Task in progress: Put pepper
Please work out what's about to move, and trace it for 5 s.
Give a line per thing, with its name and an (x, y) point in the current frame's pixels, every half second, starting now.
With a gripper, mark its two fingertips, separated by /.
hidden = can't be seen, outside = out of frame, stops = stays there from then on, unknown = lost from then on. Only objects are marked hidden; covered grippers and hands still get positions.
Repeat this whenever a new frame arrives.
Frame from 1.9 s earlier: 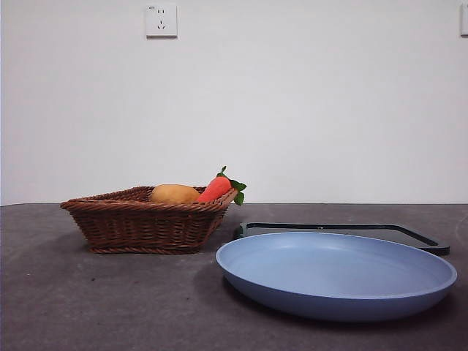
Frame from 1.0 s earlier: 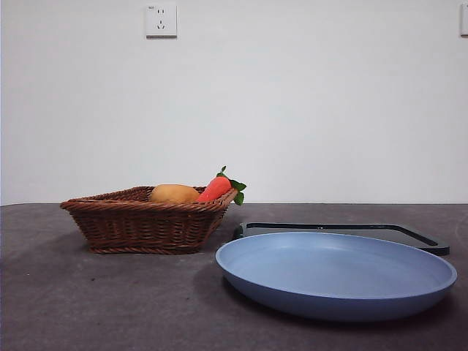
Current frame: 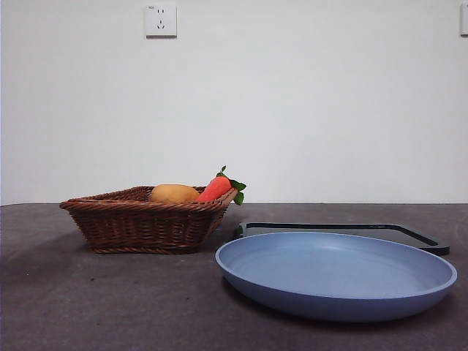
blue plate: (336, 275) (336, 275) (336, 275) (336, 276) (358, 190) (376, 84) (378, 62) (379, 63) (380, 64) (376, 70) (341, 128)
green pepper: hidden hidden hidden hidden hidden hidden hidden hidden hidden (175, 154) (208, 106)
left gripper: outside outside outside outside (45, 81)/(88, 55) (104, 149)/(147, 137) (130, 208)/(171, 202) (134, 220)/(170, 215) (143, 220)/(168, 216) (152, 184)/(173, 182) (183, 108)/(212, 108)
right gripper: outside outside (402, 205)/(443, 220) (401, 264)/(419, 269) (430, 172)/(436, 178) (455, 67)/(462, 75) (460, 46)/(467, 54) (461, 48)/(467, 55) (461, 48)/(467, 56) (458, 54)/(464, 61) (416, 120)/(422, 126)

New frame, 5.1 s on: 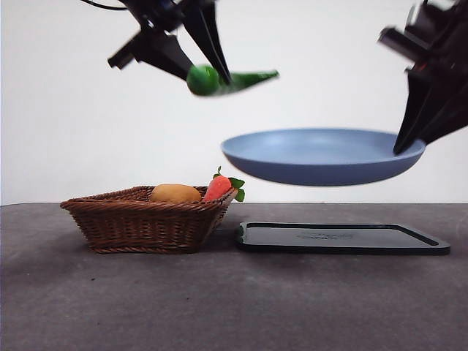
blue plate: (323, 156) (308, 169) (306, 161) (339, 173) (338, 219) (337, 226) stops
green pepper: (226, 80) (270, 152) (275, 150) (317, 165) (320, 213) (320, 219) stops
left gripper: (197, 83)/(230, 83) (240, 155)/(268, 157) (238, 151)/(282, 149) outside outside outside outside outside outside outside outside
right gripper: (396, 154)/(401, 158) (382, 161)/(389, 164) (382, 156)/(389, 161) (408, 171)/(414, 176) (397, 222)/(405, 226) (393, 221)/(410, 228) (421, 92)/(441, 102) outside outside outside outside

